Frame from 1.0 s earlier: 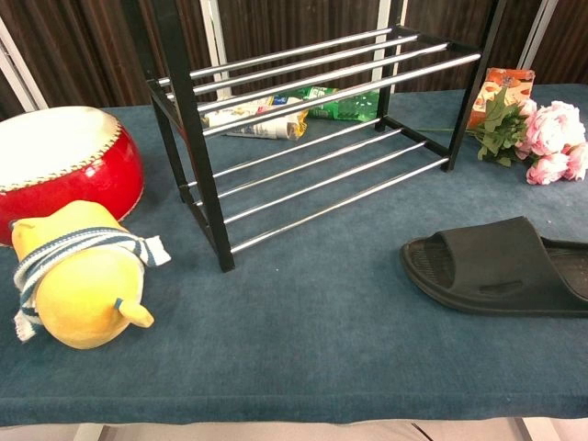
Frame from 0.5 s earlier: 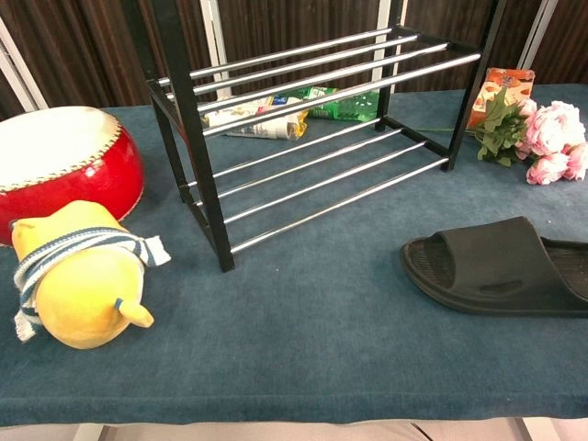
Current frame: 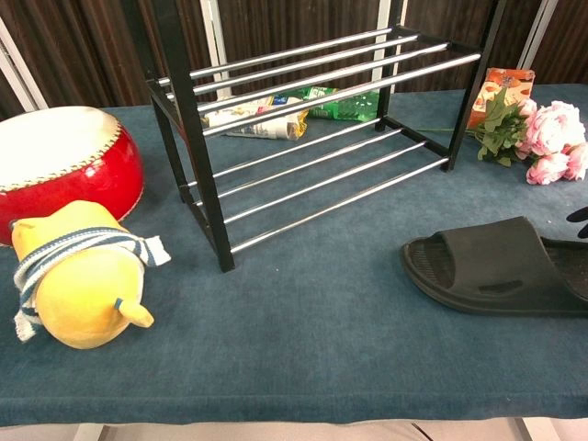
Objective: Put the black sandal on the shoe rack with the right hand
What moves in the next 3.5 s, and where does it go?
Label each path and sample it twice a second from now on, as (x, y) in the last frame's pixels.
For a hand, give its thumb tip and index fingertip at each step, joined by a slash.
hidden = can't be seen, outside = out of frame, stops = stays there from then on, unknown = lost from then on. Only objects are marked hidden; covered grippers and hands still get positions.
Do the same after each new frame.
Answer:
black sandal: (516, 270) (502, 251) (461, 188) (415, 143) (387, 123) (361, 125) (355, 147) (353, 151)
five-fingered robot hand: (586, 299)/(578, 235) (566, 289)/(559, 230) (529, 235)/(521, 174) (460, 189)/(474, 140) (419, 166)/(442, 127) (390, 170)/(420, 139) (389, 173)/(417, 136) (385, 176)/(417, 139)

